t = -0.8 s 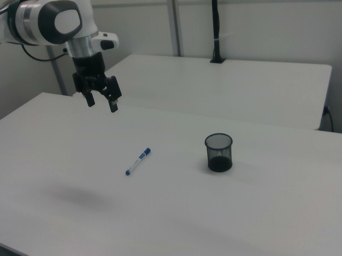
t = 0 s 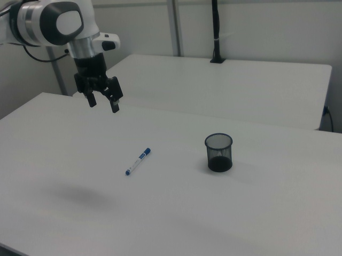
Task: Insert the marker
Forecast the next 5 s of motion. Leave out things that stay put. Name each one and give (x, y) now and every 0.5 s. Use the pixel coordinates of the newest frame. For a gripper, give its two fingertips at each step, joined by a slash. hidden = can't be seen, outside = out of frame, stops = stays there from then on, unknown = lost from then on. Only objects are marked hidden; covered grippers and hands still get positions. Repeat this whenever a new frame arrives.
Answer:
blue and white marker: (138, 162) (138, 162) (138, 162) (138, 162) (138, 162) (151, 151) (167, 136) (183, 122) (202, 122) (221, 126) (219, 136)
gripper: (116, 111)/(95, 106) (133, 123)/(113, 118) (148, 140)/(129, 135) (150, 149)/(137, 146) (148, 157)/(138, 154) (146, 151)/(143, 150) (152, 144)/(149, 143) (189, 115)/(186, 113) (217, 101)/(214, 100) (231, 116)/(228, 115) (232, 118)/(229, 117)

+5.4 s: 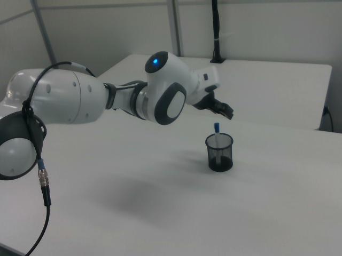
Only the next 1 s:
gripper: (231, 117)/(218, 112) (201, 113)/(182, 107) (144, 107)/(124, 104)

